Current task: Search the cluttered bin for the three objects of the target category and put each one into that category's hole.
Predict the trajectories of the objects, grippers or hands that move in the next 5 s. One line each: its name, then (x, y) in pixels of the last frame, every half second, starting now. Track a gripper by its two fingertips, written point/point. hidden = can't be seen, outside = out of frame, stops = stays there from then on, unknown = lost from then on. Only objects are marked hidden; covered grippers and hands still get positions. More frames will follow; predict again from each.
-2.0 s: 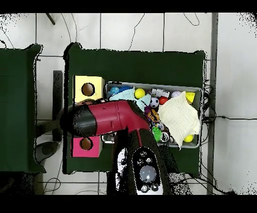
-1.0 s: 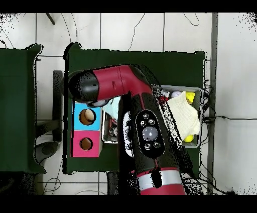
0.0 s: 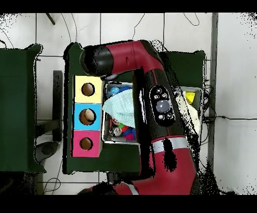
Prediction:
light blue cloth: (126, 108) (126, 108) (126, 108) (126, 108) (126, 108) (126, 108) (126, 108) (126, 109) (127, 111) (128, 112) (128, 113)
gripper: (111, 65)/(119, 61) (121, 62)/(129, 58) (121, 73)/(128, 70) (119, 81)/(126, 77) (120, 82)/(127, 78) (122, 83)/(129, 79) (124, 87)/(132, 83) (128, 97)/(135, 93) (130, 106)/(136, 102) (130, 109)/(136, 105) (134, 107)/(134, 107)

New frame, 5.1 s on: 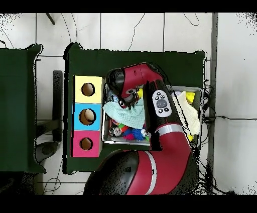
light blue cloth: (128, 113) (128, 113) (128, 112) (132, 107) (137, 108) hidden hidden hidden hidden hidden hidden
gripper: (134, 107)/(134, 107) (134, 106)/(134, 106) (133, 100)/(133, 100) (138, 92)/(138, 92) (140, 93)/(140, 93) (146, 102)/(146, 102) (149, 106)/(149, 106) (147, 114)/(147, 114) (145, 117)/(145, 117) (143, 121)/(148, 114) (137, 120)/(142, 114)

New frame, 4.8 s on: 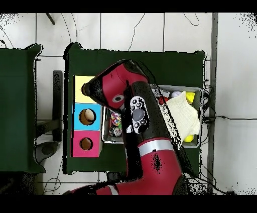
gripper: (143, 122)/(148, 114) (133, 117)/(138, 110) (121, 100)/(127, 94) (112, 95)/(118, 90) (109, 99)/(115, 93) (107, 98)/(112, 92) (108, 94)/(114, 88) (113, 94)/(118, 87) (121, 95)/(126, 89) (124, 97)/(129, 91) (126, 100)/(131, 94)

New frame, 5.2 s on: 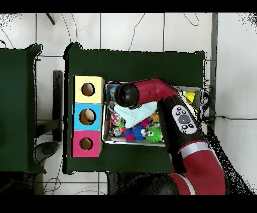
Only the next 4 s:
gripper: (126, 100)/(131, 94) (122, 98)/(128, 93) (119, 98)/(125, 93) (118, 96)/(123, 91) (117, 99)/(120, 96) (118, 98)/(118, 98) (118, 96)/(118, 96) (119, 94)/(119, 94) (118, 94)/(118, 94)

